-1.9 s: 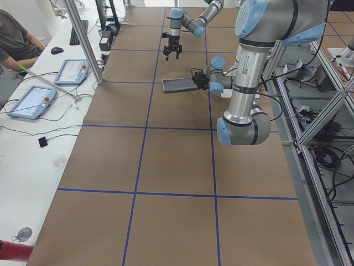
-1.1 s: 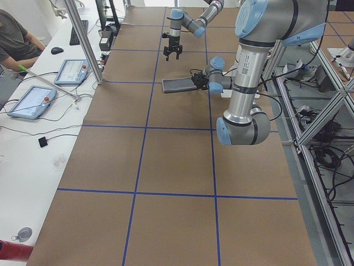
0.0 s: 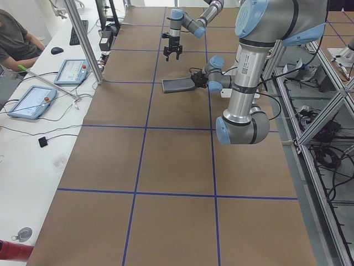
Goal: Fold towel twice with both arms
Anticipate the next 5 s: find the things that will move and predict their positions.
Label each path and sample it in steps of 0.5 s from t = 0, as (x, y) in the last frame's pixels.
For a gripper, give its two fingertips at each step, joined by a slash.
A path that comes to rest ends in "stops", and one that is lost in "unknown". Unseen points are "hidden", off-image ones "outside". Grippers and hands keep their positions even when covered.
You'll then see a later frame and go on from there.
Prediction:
grey towel: (179, 85) (179, 85) (178, 85) (176, 85) (174, 84) (171, 84) (169, 84) (166, 83) (165, 83) stops
robot's left gripper: (196, 85)/(196, 85) (195, 85)/(195, 84) (194, 87)/(193, 87) (191, 87)/(191, 87) (184, 84)/(184, 84) (177, 79)/(177, 79) (168, 75)/(168, 75) (161, 74)/(161, 74) (158, 77)/(158, 76) (155, 77)/(155, 77) (153, 78)/(152, 77)
robot's right gripper: (168, 61)/(177, 60) (167, 61)/(177, 60) (167, 61)/(176, 60) (167, 61)/(176, 60) (167, 61)/(176, 59) (167, 61)/(176, 59) (166, 56)/(175, 54) stops

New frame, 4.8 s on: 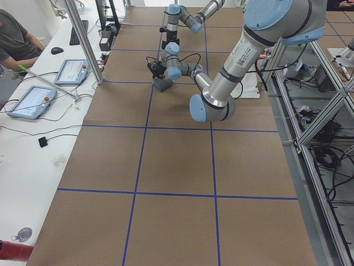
robot's left gripper: (154, 78)/(154, 77) (151, 79)/(147, 73) (153, 76)/(146, 66) (158, 84)/(151, 74) (160, 89)/(152, 78) stops
robot's right gripper: (166, 55)/(174, 53) (165, 55)/(174, 53) (166, 59)/(175, 57) (163, 68)/(171, 66) (159, 72)/(166, 70) (157, 75)/(161, 72) (157, 77)/(159, 75) stops

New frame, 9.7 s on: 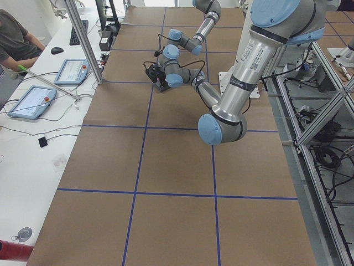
robot's right gripper: (162, 80)/(164, 77) (163, 80)/(165, 78) (163, 80)/(165, 78) (164, 80)/(165, 79) (164, 79)/(165, 79) (165, 79)/(165, 79) (163, 77)/(163, 77) (161, 75)/(161, 75) (161, 75)/(161, 75) (159, 73)/(162, 70) (158, 60)/(161, 57)

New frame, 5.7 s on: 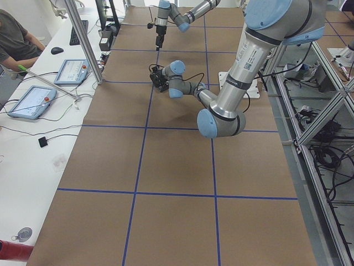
robot's left gripper: (159, 85)/(152, 74) (161, 86)/(155, 75) (160, 85)/(154, 73) (159, 87)/(153, 75) (158, 86)/(153, 75) (159, 87)/(154, 75) (159, 87)/(154, 76) (159, 87)/(154, 76) (159, 84)/(154, 72) (159, 81)/(154, 69) (157, 98)/(153, 84)
robot's right gripper: (158, 51)/(161, 48) (158, 50)/(161, 48) (158, 50)/(161, 48) (159, 50)/(162, 48) (159, 50)/(161, 47) (159, 50)/(161, 47) (159, 50)/(162, 47) (159, 50)/(162, 47) (159, 50)/(161, 47) (158, 45)/(161, 43) (158, 37)/(160, 34)

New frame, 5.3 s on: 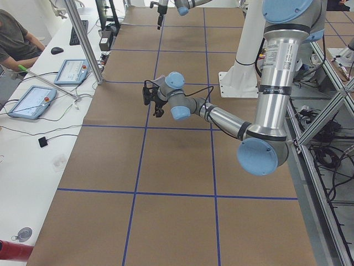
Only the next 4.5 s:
robot's left gripper: (154, 115)/(152, 100) (154, 147)/(157, 133) (159, 163)/(163, 147) (165, 174)/(167, 156) (166, 185)/(167, 166) (166, 190)/(168, 171) stops
robot's right gripper: (159, 30)/(160, 27) (161, 20)/(161, 15) (165, 16)/(164, 11) (167, 11)/(167, 7) stops

